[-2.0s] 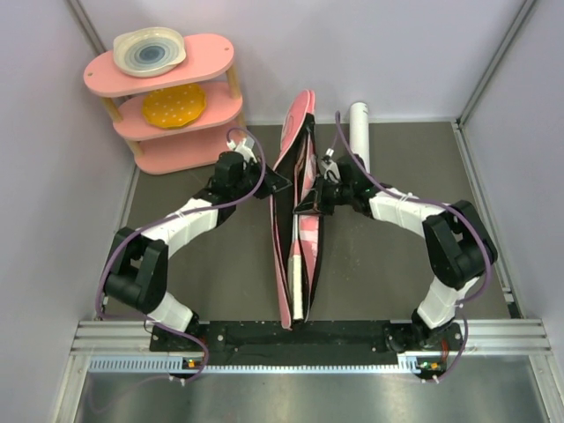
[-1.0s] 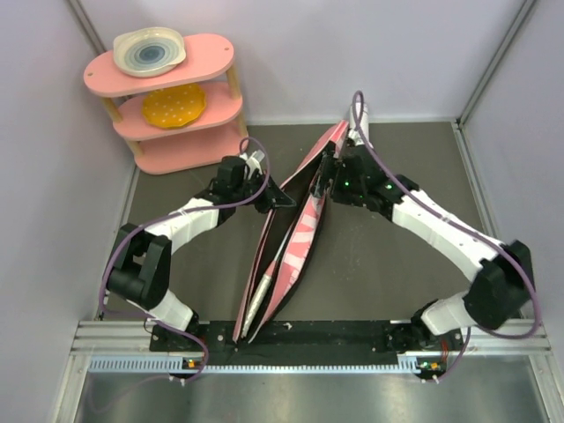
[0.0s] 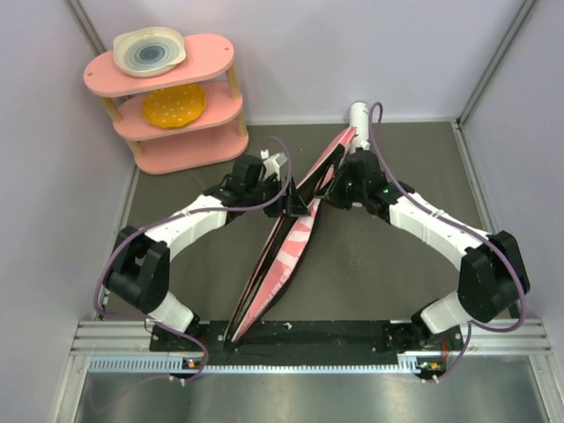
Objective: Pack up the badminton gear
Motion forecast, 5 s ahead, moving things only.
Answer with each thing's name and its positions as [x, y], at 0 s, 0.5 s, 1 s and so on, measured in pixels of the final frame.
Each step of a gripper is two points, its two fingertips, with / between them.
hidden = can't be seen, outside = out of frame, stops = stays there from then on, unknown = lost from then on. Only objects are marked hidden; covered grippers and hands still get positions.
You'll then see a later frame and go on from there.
robot's right gripper: [317, 195]/[319, 196] [314, 193]/[318, 197] [327, 177]/[345, 182] [323, 172]/[332, 174] [324, 176]/[335, 179] [325, 169]/[338, 172] [328, 161]/[335, 162] [328, 163]/[333, 163] [327, 161]/[328, 161] stops

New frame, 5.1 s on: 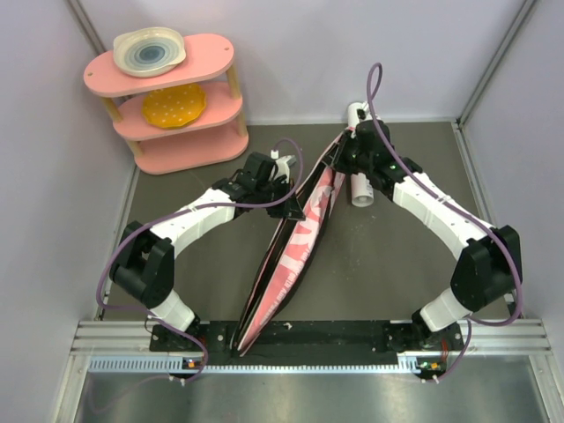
robot's right gripper: [324, 160]/[325, 160] [324, 160]/[324, 160] [317, 168]/[319, 169] [327, 161]/[331, 162] [322, 171]/[331, 172] [327, 171]/[339, 173] [330, 165]/[340, 165] [329, 166]/[335, 164] [324, 163]/[330, 160] [325, 161]/[325, 161] [313, 174]/[313, 174]

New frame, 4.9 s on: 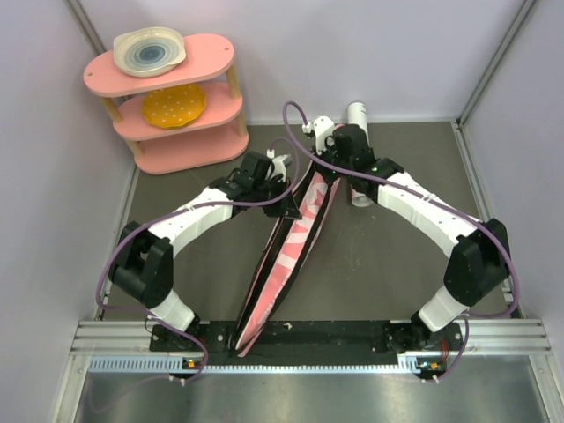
pink racket bag: [293, 234] [292, 234] [293, 235] [295, 236] [296, 233] [294, 224] [293, 215] [292, 206] [290, 199] [285, 198] [278, 204]
robot's left gripper: [301, 217]/[301, 217] [301, 219]/[301, 219] [290, 206]/[302, 207] [310, 173]/[323, 172] [326, 170]/[326, 170] [317, 162]/[317, 162] [309, 148]/[309, 148] [308, 138]/[308, 138] [306, 130]/[306, 130] [301, 129]/[301, 129] [292, 134]/[292, 134]
robot's right gripper: [315, 168]/[315, 168] [306, 197]/[306, 197] [310, 198]/[310, 198] [311, 197]/[311, 197] [312, 199]/[312, 199] [299, 211]/[299, 211] [279, 237]/[279, 237] [259, 282]/[259, 282] [244, 308]/[244, 308] [243, 315]/[244, 312] [273, 243]/[284, 232]

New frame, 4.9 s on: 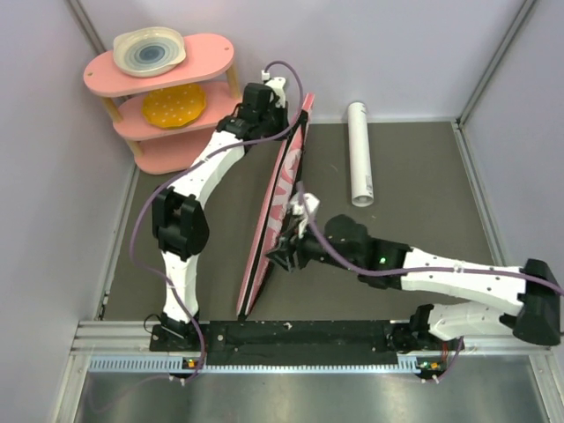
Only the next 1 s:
pink racket bag: [277, 203] [287, 210] [290, 213]
robot's left gripper: [290, 132]/[290, 132] [311, 144]/[312, 144] [315, 147]/[326, 148]
robot's right gripper: [266, 251]/[276, 239] [331, 228]/[345, 225] [359, 232]/[373, 231]

